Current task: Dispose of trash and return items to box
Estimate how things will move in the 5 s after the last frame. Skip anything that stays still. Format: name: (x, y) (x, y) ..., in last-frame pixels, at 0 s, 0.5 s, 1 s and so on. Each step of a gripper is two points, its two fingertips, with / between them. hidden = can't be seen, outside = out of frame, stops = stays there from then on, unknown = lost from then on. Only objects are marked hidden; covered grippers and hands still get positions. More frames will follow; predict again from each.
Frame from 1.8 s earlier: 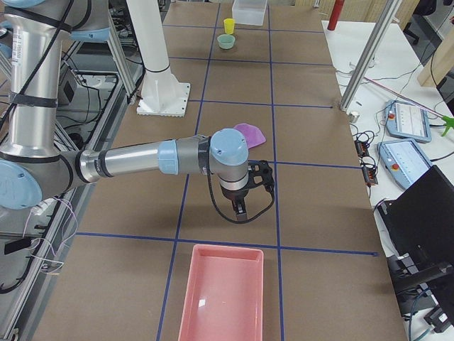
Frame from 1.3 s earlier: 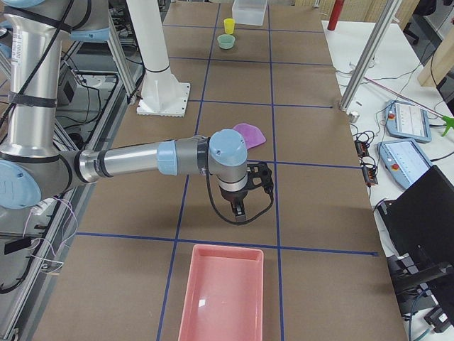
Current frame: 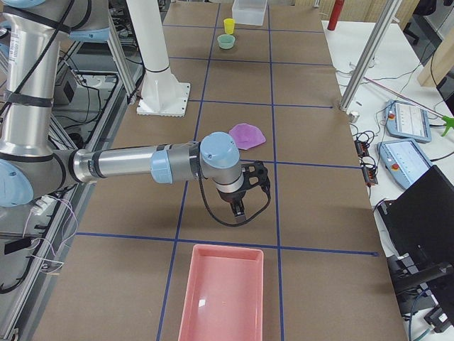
robot's left gripper: outside outside/(242, 2) (237, 9)/(234, 14) (234, 22)/(231, 27) (232, 24)/(229, 29) (229, 28)/(227, 32) (227, 29)/(227, 30) (225, 21)/(225, 21) (233, 11)/(233, 11) outside outside

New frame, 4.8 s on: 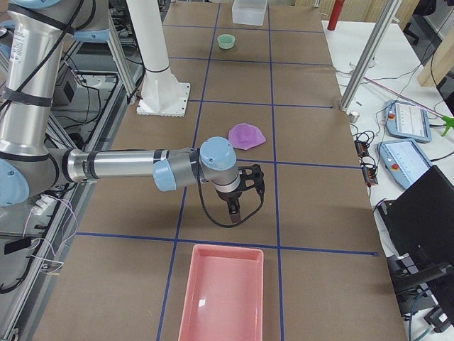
robot's left gripper: outside outside outside (248, 3)/(248, 3) (250, 3)/(248, 6) outside/(252, 2) outside (247, 9)/(243, 15) (240, 26)/(235, 32) (237, 34)/(232, 39) (234, 39)/(229, 43)

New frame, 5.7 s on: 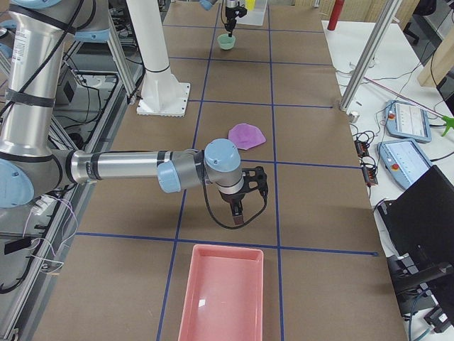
pale green bowl: (226, 41) (231, 26) (239, 12) (248, 2) (249, 7) (250, 12) stops
robot's left gripper: (230, 39)/(230, 40) (234, 25)/(234, 25) (244, 5)/(243, 5) outside (258, 0)/(258, 0) (256, 10)/(255, 10) (257, 12)/(256, 13) (264, 3)/(260, 8) outside outside outside
robot's right gripper: (236, 196)/(241, 220) (236, 197)/(240, 221) (236, 197)/(240, 221) (236, 197)/(240, 221) (238, 196)/(242, 220) (238, 197)/(243, 220) (239, 197)/(243, 220) (241, 195)/(245, 219) (241, 195)/(245, 218) (244, 192)/(248, 215) (256, 157)/(256, 178)

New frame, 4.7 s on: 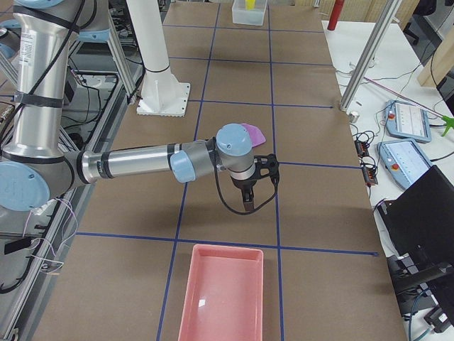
purple cloth: (246, 136) (246, 136) (246, 136) (246, 136) (246, 137) (246, 137) (250, 133) (256, 126) (258, 135) (254, 176) (247, 224)
robot's right gripper: (249, 183)/(252, 207) (257, 145)/(255, 164) (255, 119)/(252, 134) (247, 120)/(244, 133) (245, 122)/(243, 132) (245, 127)/(244, 132) (248, 125)/(248, 126) (256, 117)/(256, 117) (261, 128)/(261, 129) (260, 160)/(260, 161) (254, 207)/(255, 208)

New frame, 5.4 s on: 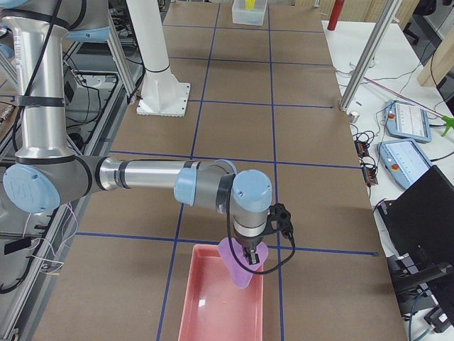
purple cloth: (242, 260) (223, 289) (222, 299) stops
robot's right gripper: (247, 253)/(247, 254) (225, 288)/(226, 289) (226, 283)/(227, 293) (246, 233)/(248, 259) (250, 201)/(249, 225) (242, 197)/(244, 221) (230, 214)/(234, 237) (225, 219)/(228, 243) (227, 216)/(230, 240) stops

